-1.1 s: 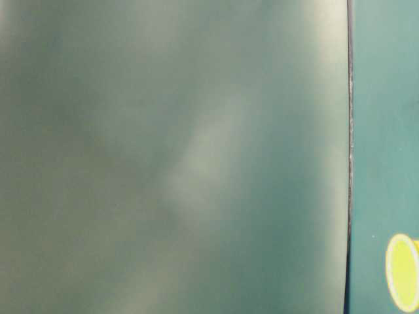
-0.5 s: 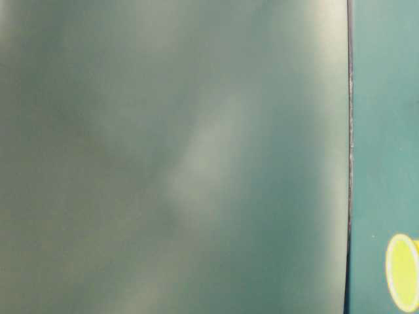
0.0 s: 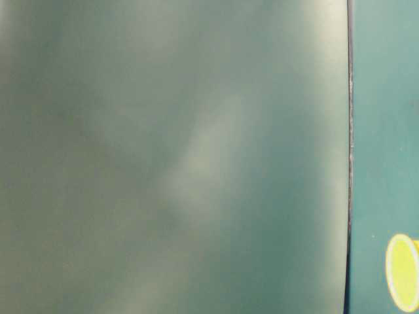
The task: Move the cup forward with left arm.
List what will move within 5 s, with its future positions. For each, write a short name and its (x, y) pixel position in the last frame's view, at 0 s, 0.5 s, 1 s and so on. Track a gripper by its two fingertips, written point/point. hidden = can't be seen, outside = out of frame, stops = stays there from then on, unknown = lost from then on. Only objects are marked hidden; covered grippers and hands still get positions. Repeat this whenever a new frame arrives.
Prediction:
yellow plastic cup: (411, 273) (411, 273) (411, 273) (411, 272) (411, 268) (410, 264) (410, 275) (416, 292) hidden hidden hidden
black robot gripper: outside (309, 311)/(326, 313) (360, 304)/(383, 313) (402, 293)/(418, 312) (404, 281)/(418, 302) (407, 269)/(418, 292) (408, 275)/(418, 300) (415, 290)/(418, 313) outside outside outside

